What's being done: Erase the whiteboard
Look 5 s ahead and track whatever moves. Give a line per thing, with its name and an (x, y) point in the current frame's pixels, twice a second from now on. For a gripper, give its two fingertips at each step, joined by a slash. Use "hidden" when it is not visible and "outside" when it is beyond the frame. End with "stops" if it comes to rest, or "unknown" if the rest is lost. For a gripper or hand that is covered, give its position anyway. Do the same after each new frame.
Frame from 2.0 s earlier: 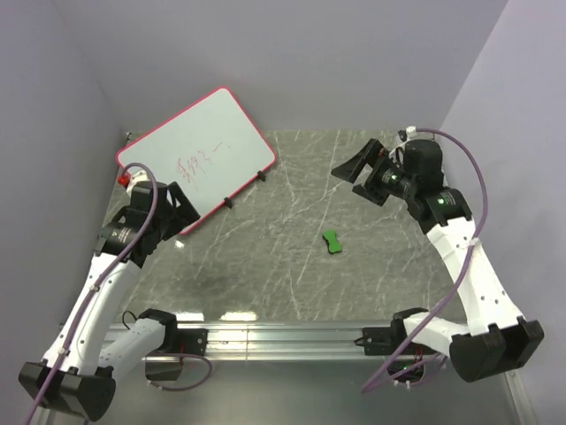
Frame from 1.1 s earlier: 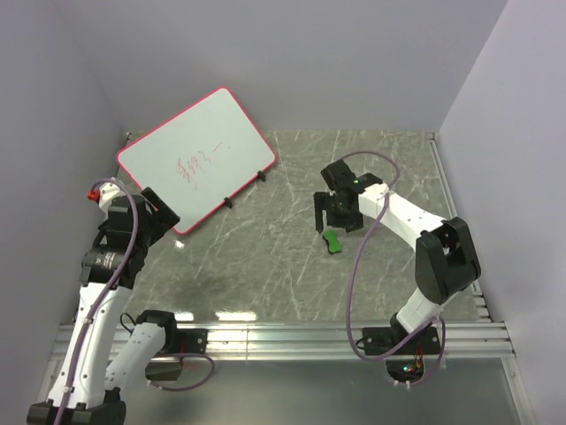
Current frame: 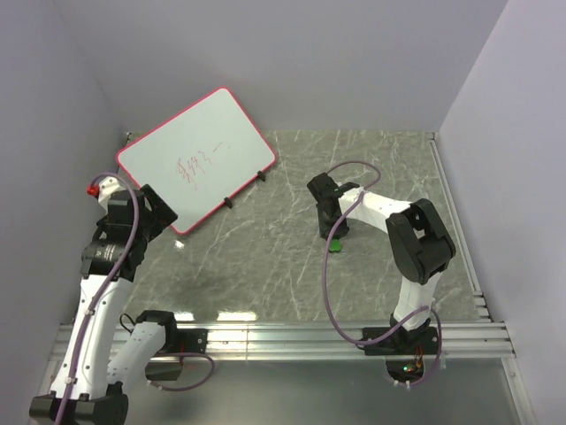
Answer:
red-framed whiteboard: (200, 159) (200, 159) (200, 159) (200, 159) (200, 159) (203, 158) (210, 158) (210, 162) (213, 160) stops
green and black eraser: (333, 241) (333, 246) (332, 247) (330, 249) (327, 234) (322, 230) (283, 209) (203, 170) (209, 164) (213, 163) (220, 181)
robot's left gripper: (141, 230)/(168, 209) (137, 221)/(162, 199) (131, 214)/(154, 193) (139, 200)/(156, 186) (141, 194)/(153, 183) (166, 186)/(172, 181) (190, 184)/(191, 184) (194, 192)/(194, 192) (198, 192)/(198, 192) (206, 191)/(207, 191) (207, 193)/(207, 193)
robot's right gripper: (328, 237)/(337, 237) (326, 242)/(338, 241) (327, 243)/(337, 242) (324, 245)/(333, 244) (319, 227)/(329, 226) (316, 224)/(326, 223) (285, 203)/(294, 204) (198, 162)/(205, 166) (198, 169)/(205, 173) (209, 151)/(217, 155) (219, 185)/(226, 188)

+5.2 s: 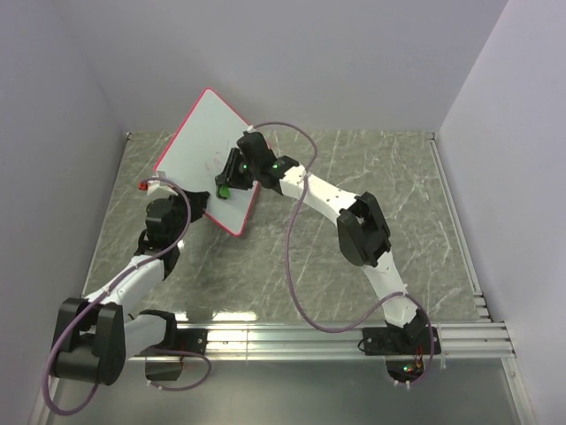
red-framed whiteboard: (215, 160) (213, 167) (210, 175) (210, 176) stops
green and black eraser: (222, 188) (201, 179) (191, 183) (226, 196) (224, 192) (206, 176) (212, 170) (233, 166) (228, 168) (225, 156) (216, 155)
robot's left gripper: (208, 194)/(208, 193) (209, 200)/(210, 200) (206, 211)/(207, 211) (206, 214)/(207, 213) (207, 212)/(207, 212) (214, 211)/(215, 210) stops
robot's right gripper: (216, 182)/(224, 185) (192, 169)/(200, 172) (186, 178)/(192, 182) (225, 193)/(233, 196) (217, 183)/(225, 187) (199, 168)/(206, 172) (207, 161)/(214, 165) (233, 162)/(240, 166) (216, 165)/(224, 168) (231, 147)/(236, 154) (234, 146)/(238, 152)

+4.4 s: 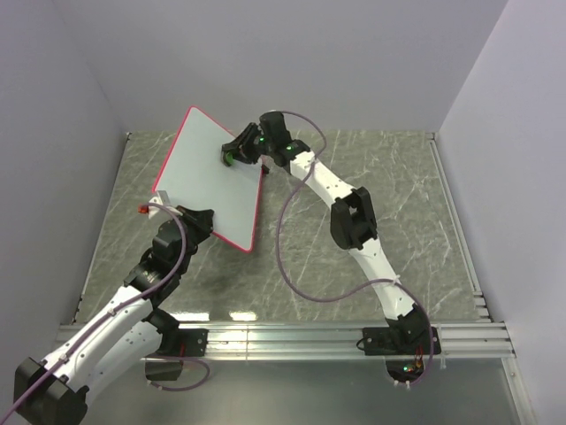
red-framed whiteboard: (213, 178) (213, 178) (214, 178) (215, 177) (218, 174) (223, 163) (228, 148) (221, 141) (216, 138) (218, 141) (209, 138)
green and black eraser: (227, 157) (218, 155) (208, 153) (222, 161) (248, 180) (271, 178) (285, 192) (297, 206) (309, 219) (322, 229) (323, 231)
robot's left gripper: (212, 212)/(213, 212) (214, 211)/(215, 211) (215, 212)/(215, 211) (215, 213)/(215, 213) (215, 209)/(216, 209) (213, 198)/(214, 198) (212, 178)/(213, 178) (203, 167)/(204, 167) (213, 170)/(213, 170) (219, 172)/(220, 172) (207, 176)/(207, 176)
robot's right gripper: (223, 149)/(228, 155) (237, 147)/(241, 154) (193, 142)/(197, 148) (237, 157)/(242, 163) (247, 171)/(253, 176) (266, 167)/(272, 172) (281, 182)/(288, 186) (293, 199)/(301, 202) (304, 212)/(312, 215) (317, 221)/(325, 224) (320, 224)/(327, 227)

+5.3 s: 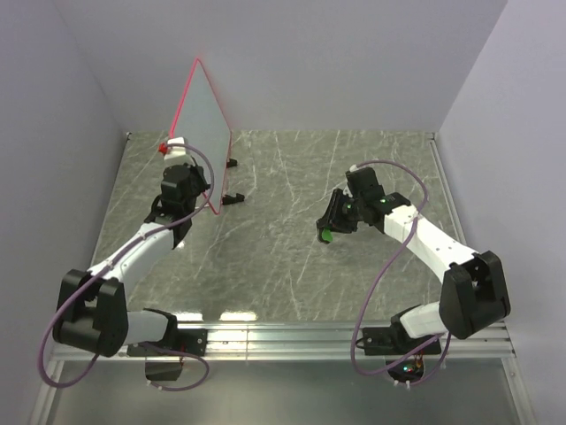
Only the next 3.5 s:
red-framed whiteboard: (203, 135) (200, 139) (193, 146) (190, 156) stops
green and black eraser: (324, 232) (327, 235) (328, 235) (329, 234) (332, 233) (335, 231) (354, 224) (360, 222)
robot's left gripper: (199, 170)/(200, 170) (186, 189)/(206, 186) (183, 209)/(209, 206) (183, 206)/(210, 202) (174, 198)/(201, 194) (190, 197)/(219, 194) (193, 200)/(224, 196) (189, 203)/(220, 200)
robot's right gripper: (319, 224)/(327, 227) (322, 227)/(330, 230) (323, 227)/(331, 230) (324, 226)/(332, 230) (328, 224)/(336, 227) (331, 222)/(339, 225) (324, 217)/(349, 225) (342, 197)/(367, 205)

